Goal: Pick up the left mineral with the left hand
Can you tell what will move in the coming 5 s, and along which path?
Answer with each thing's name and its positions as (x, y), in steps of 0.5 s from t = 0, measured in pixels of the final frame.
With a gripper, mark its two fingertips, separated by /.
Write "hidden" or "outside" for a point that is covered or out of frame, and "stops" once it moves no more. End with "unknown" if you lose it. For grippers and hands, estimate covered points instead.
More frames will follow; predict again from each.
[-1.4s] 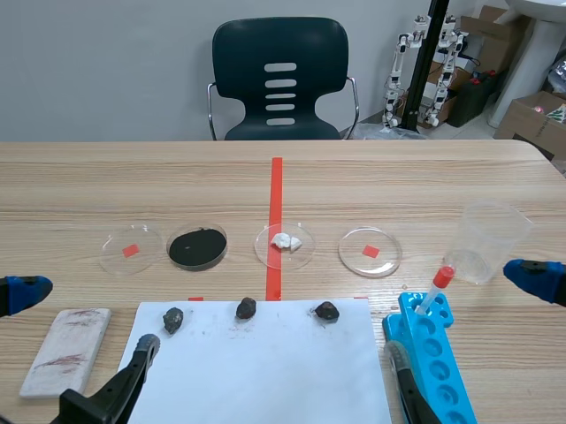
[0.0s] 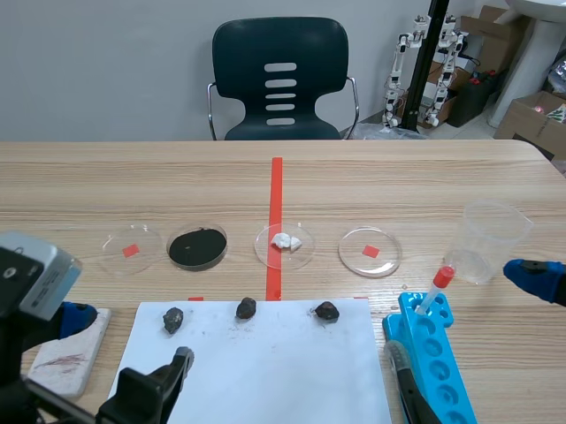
dark grey mineral: (173, 320) (173, 320) (173, 320) (173, 320) (173, 320) (173, 320) (176, 319) (174, 318) hidden hidden (79, 303)
left gripper: (95, 314)/(186, 352) (114, 277)/(205, 282) (115, 286)/(204, 280) (123, 309)/(209, 300) (130, 320)/(212, 310) (152, 319)/(199, 312) (167, 318)/(185, 316) (157, 307)/(176, 306) (114, 263)/(137, 266) (83, 236)/(108, 240) (80, 283)/(105, 296)

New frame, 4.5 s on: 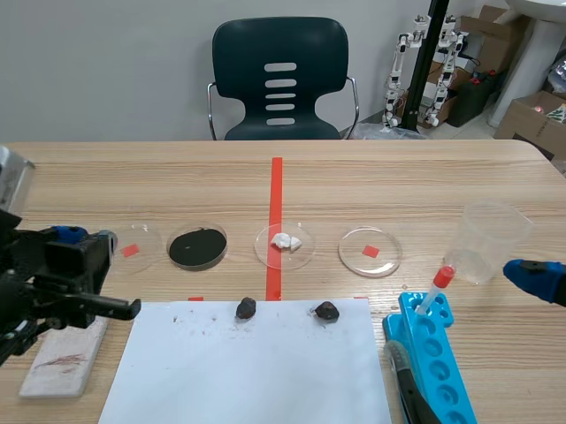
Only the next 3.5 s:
left gripper: (83, 236)/(108, 240) (80, 283)/(105, 296) stops

